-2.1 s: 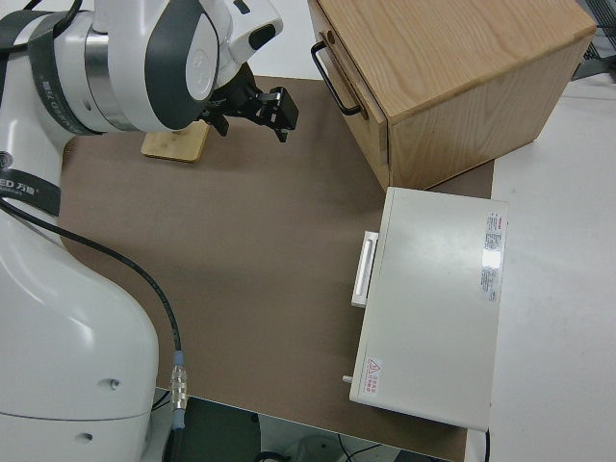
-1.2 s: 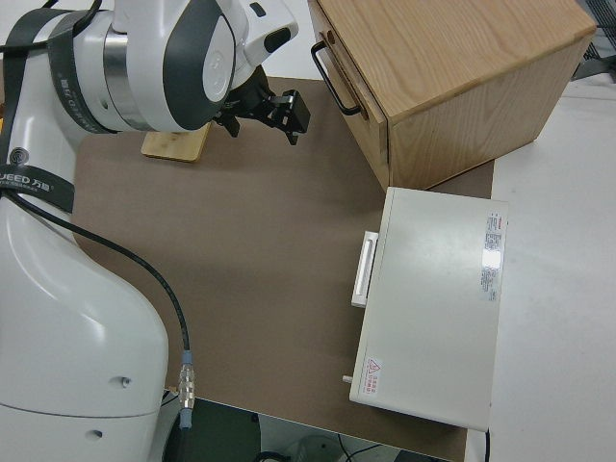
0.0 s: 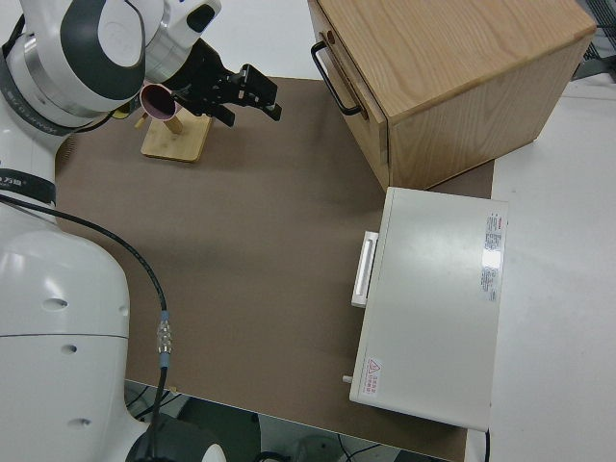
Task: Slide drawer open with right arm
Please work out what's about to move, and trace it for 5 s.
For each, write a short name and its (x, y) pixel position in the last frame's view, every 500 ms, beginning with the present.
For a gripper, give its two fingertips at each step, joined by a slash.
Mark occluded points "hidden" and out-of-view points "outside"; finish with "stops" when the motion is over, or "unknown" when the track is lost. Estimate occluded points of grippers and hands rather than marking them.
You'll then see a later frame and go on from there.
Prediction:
wooden drawer with black handle: (409, 56) (409, 56) (409, 56) (409, 56) (409, 56) (409, 56) (409, 56) (409, 56) (401, 60) (374, 72) (341, 87)
robot's right gripper: (279, 116)/(236, 122) (263, 106)/(231, 120) (259, 83)/(243, 111) (268, 60)/(266, 95) (295, 59)/(298, 91) (307, 58)/(314, 89) (327, 55)/(334, 85) (337, 63)/(339, 76) (333, 67)/(334, 72) (303, 80)/(305, 85) (264, 99)/(267, 104)

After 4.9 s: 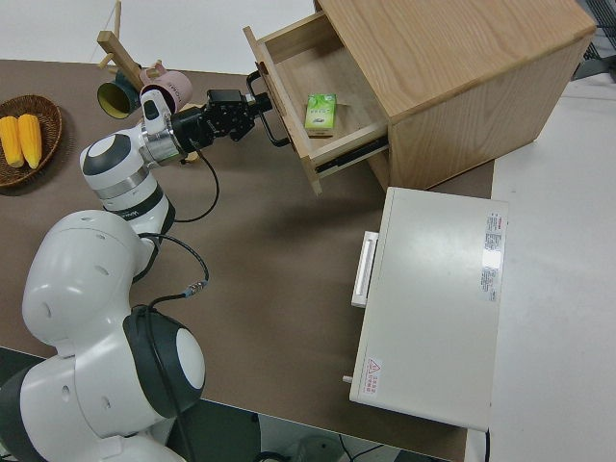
wooden drawer with black handle: (344, 86) (322, 96) (300, 106) (283, 115) stops
small green tissue pack: (321, 115) (299, 125) (278, 135) (261, 143) stops
robot's right gripper: (269, 97)/(271, 102) (231, 116)/(234, 121) (208, 128)/(211, 133) (204, 127)/(210, 136) (189, 124)/(205, 150) (182, 122)/(198, 147) (163, 124)/(172, 148) (159, 127)/(152, 147) (182, 121)/(157, 137) (228, 126)/(182, 127) (270, 141)/(219, 132)

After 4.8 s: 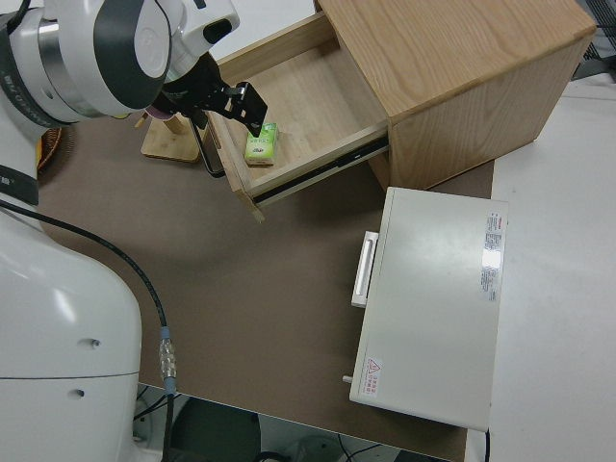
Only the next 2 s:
robot's right gripper: (258, 133)/(208, 126) (285, 145)/(234, 138) (298, 152)/(246, 147) (310, 152)/(258, 148) (310, 151)/(257, 151)

